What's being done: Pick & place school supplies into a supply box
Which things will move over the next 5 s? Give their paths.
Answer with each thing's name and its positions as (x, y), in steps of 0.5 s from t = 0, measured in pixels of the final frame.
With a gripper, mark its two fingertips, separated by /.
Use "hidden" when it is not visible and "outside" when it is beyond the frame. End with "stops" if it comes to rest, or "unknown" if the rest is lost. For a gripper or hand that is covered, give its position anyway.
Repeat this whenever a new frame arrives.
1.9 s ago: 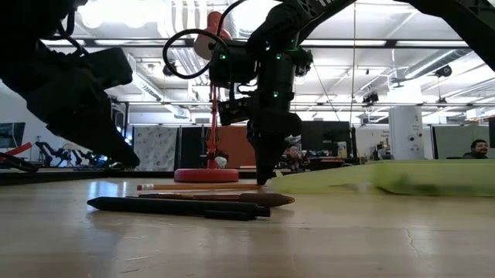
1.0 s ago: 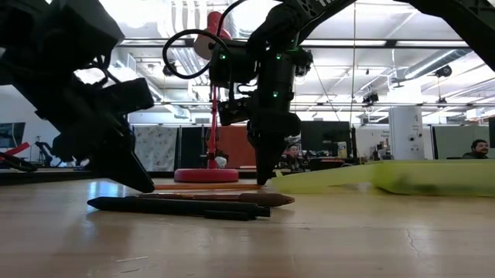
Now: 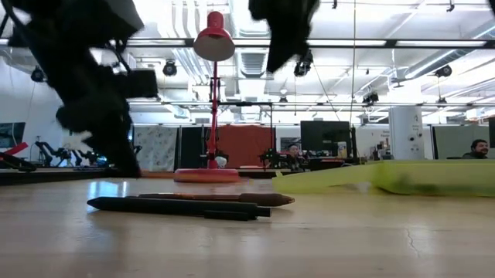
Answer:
orange wooden pencil: (189, 176) (207, 88) (218, 29) (195, 32) (192, 35) (195, 34) (207, 35) (283, 59) (350, 96) (366, 137) (373, 162)
translucent green supply box with hinged lid: (392, 178) (392, 178) (392, 178) (392, 178) (346, 178) (341, 178) stops
robot's left gripper: (137, 177)/(137, 177) (166, 89)/(166, 89) (179, 30)/(179, 29) (160, 30)/(160, 30) (157, 33)/(157, 32) (157, 31)/(157, 31) (170, 32)/(171, 32) (229, 57)/(230, 56) (324, 95)/(324, 94) (342, 133)/(342, 133) (336, 156)/(339, 154)
robot's right gripper: (270, 76)/(270, 76) (356, 52)/(356, 53) (414, 132)/(414, 132) (385, 165)/(385, 164) (335, 160)/(335, 160) (298, 143)/(299, 143) (367, 135)/(367, 135) (389, 68)/(389, 68) (395, 68)/(396, 69) (419, 61)/(419, 61) (419, 68)/(419, 68)

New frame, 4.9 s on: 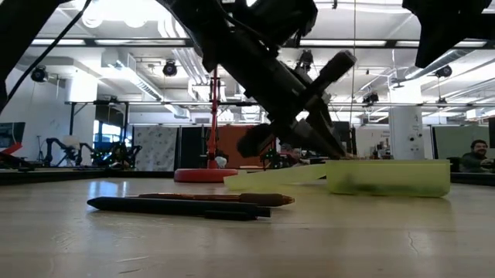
orange wooden pencil: (375, 161) (363, 170) (351, 179) (344, 185) stops
brown pen: (215, 198) (215, 198) (215, 198) (215, 198) (215, 198) (211, 198) (229, 196) (312, 108) (346, 137) (342, 165) (333, 185)
translucent green supply box with hinged lid: (341, 178) (329, 178) (317, 178) (309, 178) stops
robot's left gripper: (339, 154)/(341, 152) (349, 146)/(355, 140) (286, 111)/(294, 105) (167, 83)/(171, 77) (120, 89)/(120, 78) (110, 101)/(109, 91) (106, 103)/(105, 93) (115, 89)/(112, 79) (124, 98)/(124, 87) (127, 91)/(126, 80) (121, 126)/(108, 122)
robot's right gripper: (419, 67)/(419, 67) (418, 68)/(418, 68) (413, 70)/(413, 70) (367, 94)/(366, 95) (300, 150)/(287, 152) (243, 201)/(245, 193) (255, 219)/(255, 218) (312, 83)/(312, 83) (344, 150)/(348, 152) (328, 144)/(344, 151) (311, 81)/(319, 89)

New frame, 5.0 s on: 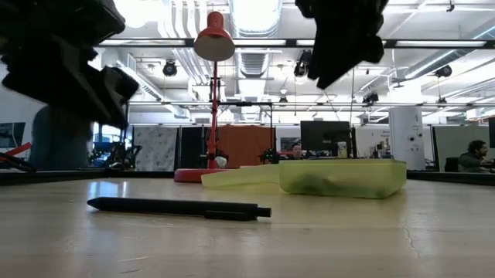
orange wooden pencil: (344, 185) (344, 185) (344, 185) (344, 185) (344, 185) (344, 185) (344, 185) (344, 185) (344, 185) (347, 185) (361, 186)
brown pen: (333, 185) (333, 185) (333, 185) (333, 185) (333, 185) (333, 185) (333, 185) (333, 185) (333, 185) (336, 185) (350, 186)
black pen: (179, 208) (179, 208) (181, 207) (207, 193) (309, 141) (348, 134) (345, 158) (342, 182) (342, 187) (345, 187) (358, 187)
translucent green supply box with hinged lid: (309, 178) (309, 178) (309, 178) (309, 178) (309, 178) (309, 178) (309, 178) (309, 178) (309, 178) (312, 178) (325, 178)
robot's left gripper: (121, 126)/(108, 122) (154, 176)/(136, 178) (149, 249)/(137, 255) (213, 181)/(213, 180) (326, 88)/(327, 87) (351, 133)/(358, 127) (274, 92)/(283, 85) (172, 134)/(180, 123) (157, 168)/(166, 160) (170, 200)/(180, 195) (208, 205)/(217, 201)
robot's right gripper: (311, 81)/(319, 89) (370, 86)/(378, 92) (394, 88)/(399, 92) (415, 66)/(428, 66) (419, 63)/(436, 65) (429, 72)/(447, 75) (434, 74)/(447, 75) (450, 120)/(469, 125) (400, 118)/(419, 127) (350, 137)/(363, 142) (357, 174)/(369, 177)

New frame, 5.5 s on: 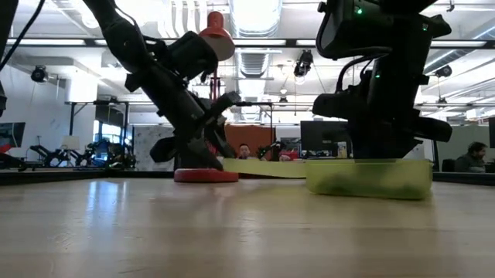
orange wooden pencil: (370, 186) (374, 186) (372, 186) (372, 186) (372, 186) (383, 187) (418, 187) (443, 188) (434, 173) (428, 169) (433, 178)
brown pen: (361, 186) (365, 186) (364, 186) (364, 186) (364, 186) (375, 187) (408, 187) (433, 188) (425, 178) (420, 176) (425, 183)
black pen: (367, 188) (371, 188) (370, 188) (370, 188) (370, 188) (381, 188) (414, 189) (439, 189) (431, 178) (424, 175) (429, 183)
translucent green supply box with hinged lid: (333, 176) (341, 168) (333, 178) (333, 178) (333, 178) (343, 179) (375, 179) (400, 170) (400, 152) (398, 145) (403, 146)
robot's left gripper: (224, 169)/(233, 163) (238, 136)/(245, 128) (246, 122)/(253, 113) (203, 167)/(212, 162) (203, 192)/(211, 186) (220, 214)/(229, 210) (250, 199)/(259, 193) (293, 147)/(301, 137) (301, 106)/(307, 94) (309, 92)/(315, 78) (316, 79)/(321, 65)
robot's right gripper: (363, 184)/(373, 185) (364, 181)/(374, 183) (365, 182)/(374, 183) (398, 133)/(406, 134) (448, 140)/(457, 139) (451, 143)/(460, 143) (422, 176)/(429, 175) (424, 187)/(430, 185) (388, 177)/(393, 176) (369, 164)/(373, 163) (394, 145)/(397, 144)

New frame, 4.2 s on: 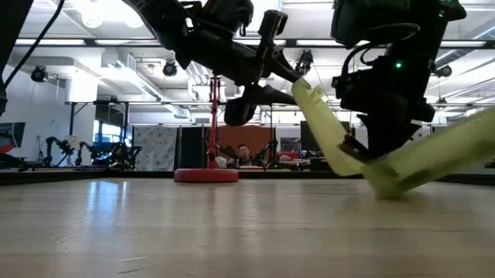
orange wooden pencil: (425, 164) (430, 173) (435, 182) (441, 189) (452, 189) (462, 189) (463, 189) (456, 189) (450, 189) (450, 189) (454, 189)
brown pen: (417, 171) (422, 179) (427, 186) (434, 191) (446, 191) (458, 191) (459, 191) (453, 191) (447, 191) (448, 191) (452, 191)
black pen: (422, 170) (426, 178) (431, 186) (437, 192) (449, 192) (461, 192) (462, 192) (456, 192) (451, 192) (451, 192) (455, 192)
translucent green supply box with hinged lid: (396, 144) (400, 145) (404, 147) (408, 150) (413, 161) (417, 172) (415, 177) (408, 178) (402, 179) (404, 174) (409, 168)
robot's left gripper: (303, 101)/(309, 88) (314, 83)/(319, 69) (318, 75)/(323, 61) (322, 70)/(327, 55) (322, 70)/(327, 55) (348, 64)/(353, 48) (306, 118)/(315, 110) (251, 176)/(261, 171) (268, 190)/(278, 185) (278, 168)/(286, 161) (289, 138)/(297, 130)
robot's right gripper: (373, 169)/(377, 168) (373, 159)/(377, 158) (413, 142)/(416, 140) (479, 115)/(486, 112) outside outside outside outside outside outside outside

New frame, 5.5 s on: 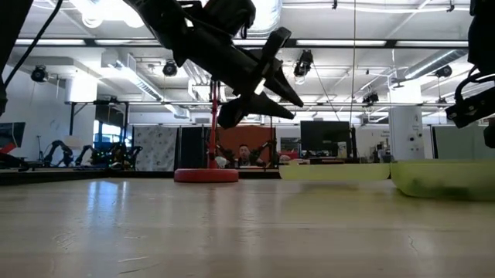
orange wooden pencil: (453, 189) (438, 188) (383, 185) (370, 185) (361, 185) (359, 185) (355, 184) (351, 183) (349, 185) (348, 189) (348, 192)
brown pen: (451, 191) (433, 190) (379, 185) (365, 186) (356, 186) (354, 187) (350, 186) (345, 186) (343, 187) (341, 191) (340, 195)
black pen: (454, 192) (437, 191) (382, 186) (369, 187) (360, 187) (358, 188) (354, 187) (349, 186) (347, 188) (346, 192) (346, 195)
translucent green supply box with hinged lid: (405, 177) (389, 179) (348, 175) (342, 176) (333, 177) (320, 178) (307, 178) (295, 178) (287, 179) (283, 180) (278, 181)
robot's left gripper: (294, 115)/(302, 106) (261, 148)/(270, 142) (238, 169)/(247, 165) (263, 140)/(271, 134) (251, 184)/(260, 181) (220, 170)/(228, 165) (238, 145)/(247, 141) (214, 190)/(223, 186) (184, 155)/(193, 148) (118, 158)/(129, 154) (117, 199)/(130, 190)
robot's right gripper: outside outside (442, 172)/(440, 170) (436, 167)/(435, 166) (434, 165)/(433, 164) (438, 169)/(437, 167) (428, 168)/(428, 166) (433, 169)/(434, 168) (418, 168)/(419, 167) (383, 147)/(384, 148) (336, 151)/(339, 153)

